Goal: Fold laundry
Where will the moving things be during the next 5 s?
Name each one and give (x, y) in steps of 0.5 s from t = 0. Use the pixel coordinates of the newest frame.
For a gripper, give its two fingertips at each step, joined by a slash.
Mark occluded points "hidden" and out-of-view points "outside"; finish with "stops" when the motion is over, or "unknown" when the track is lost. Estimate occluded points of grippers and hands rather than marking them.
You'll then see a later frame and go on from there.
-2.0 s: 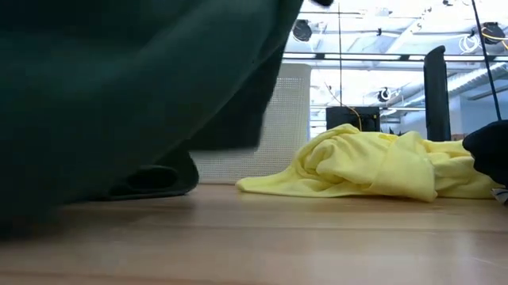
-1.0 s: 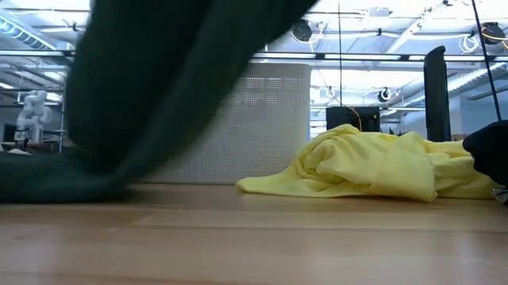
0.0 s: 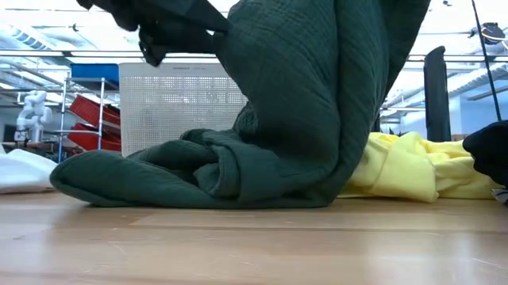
dark green shirt: (275, 111) (275, 109) (182, 106) (135, 97) (240, 74) (220, 71) (240, 92) (248, 118) (255, 143) (262, 163) (274, 180)
robot's left gripper: (227, 38)/(228, 16) (250, 10)/(250, 5) outside outside outside outside outside outside outside (104, 60)/(103, 59) (106, 79)/(89, 75)
robot's right gripper: outside outside outside outside outside outside outside outside (322, 7)/(322, 7) (358, 85)/(358, 85) (366, 103)/(365, 104)

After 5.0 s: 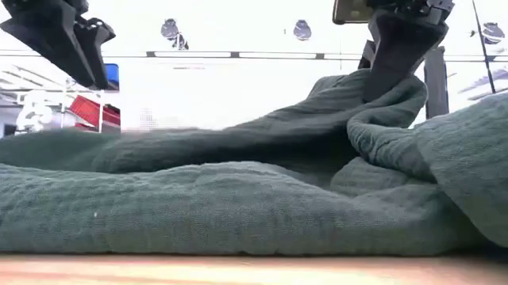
dark green shirt: (274, 180) (274, 180) (274, 180) (269, 188) (255, 189) (200, 163) (145, 137) (114, 136) (98, 151) (97, 158) (97, 158)
robot's left gripper: (106, 79)/(89, 75) outside (352, 27)/outside (422, 165)/(475, 175) (446, 237)/(464, 244) outside outside outside outside outside outside
robot's right gripper: (366, 103)/(365, 104) (347, 89)/(346, 104) (338, 91)/(339, 106) (337, 91)/(338, 106) (339, 101)/(339, 107) (337, 88)/(337, 88) (251, 44)/(251, 44) (183, 112)/(183, 112) outside/(143, 12) outside/(99, 37) outside/(78, 37)

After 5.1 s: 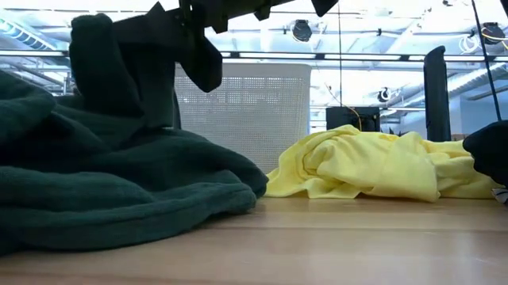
dark green shirt: (97, 158) (113, 167) (247, 179) (282, 185) (277, 186) (277, 186) (275, 186) (271, 186) stops
robot's left gripper: outside outside (185, 173)/(181, 175) (178, 58)/(170, 53) outside outside outside outside (193, 39)/(190, 38) (194, 58)/(191, 57) (175, 65)/(169, 65)
robot's right gripper: outside/(79, 37) (97, 52)/(125, 92) (244, 85)/(252, 102) (255, 57)/(263, 74) (196, 19)/(212, 48) (187, 42)/(204, 68) (177, 32)/(194, 60) (153, 42)/(173, 74) (124, 36)/(148, 70) outside/(176, 15) (271, 37)/(274, 64)

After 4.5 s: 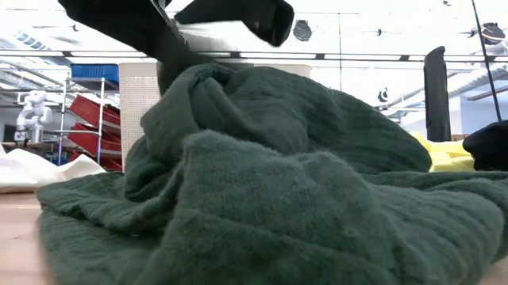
dark green shirt: (270, 186) (270, 186) (270, 186) (270, 186) (278, 194) (294, 196) (290, 194) (258, 142) (226, 91) (229, 40) hidden
robot's left gripper: (194, 58)/(191, 57) (175, 65)/(169, 65) (195, 59)/(191, 58) (193, 60)/(171, 53) (187, 190)/(133, 221) (165, 262)/outside (146, 273)/(140, 277) (175, 90)/(170, 89) outside outside outside
robot's right gripper: outside/(176, 15) (271, 37)/(274, 64) (269, 35)/(272, 62) (269, 35)/(272, 62) (265, 32)/(269, 60) (265, 32)/(269, 60) (275, 35)/(278, 63) outside outside outside outside

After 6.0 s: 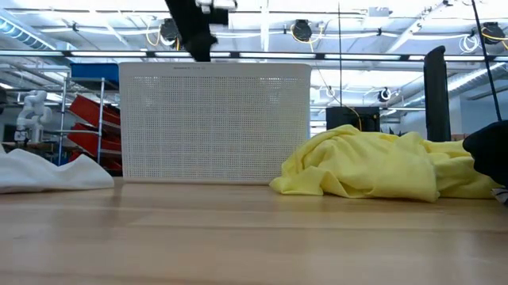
yellow garment: (384, 166) (384, 166) (384, 166) (384, 166) (384, 166) (384, 166) (384, 166) (384, 166) (383, 168) (351, 133) (194, 154)
robot's left gripper: (210, 68)/(210, 68) (222, 116)/(223, 116) (220, 94)/(221, 94) (200, 30)/(201, 28) (136, 20)/(134, 13) outside outside (143, 3)/outside (143, 7)/outside stops
robot's right gripper: outside outside outside outside outside (334, 27)/(339, 39) (386, 117)/(385, 112) (411, 157)/(402, 144) (404, 164)/(404, 163) outside outside

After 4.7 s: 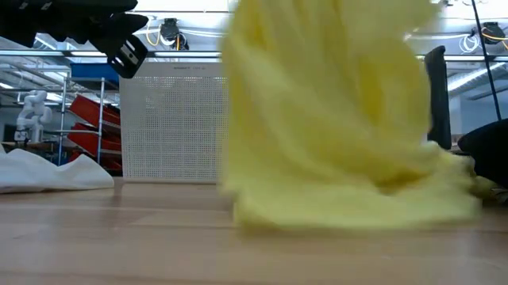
yellow garment: (337, 119) (166, 145) (163, 143) (225, 163) (230, 166) (234, 166) (226, 178) (200, 156) (187, 160) (187, 166) (187, 166)
robot's left gripper: (143, 8)/outside (136, 3)/outside (139, 6)/outside (125, 21)/(111, 1) (157, 98)/(143, 76) (150, 136)/(136, 114) (160, 137)/(156, 133) outside outside outside outside
robot's right gripper: outside outside outside outside outside outside outside outside (343, 44)/(344, 46) (370, 147)/(366, 136) (384, 81)/(381, 93)

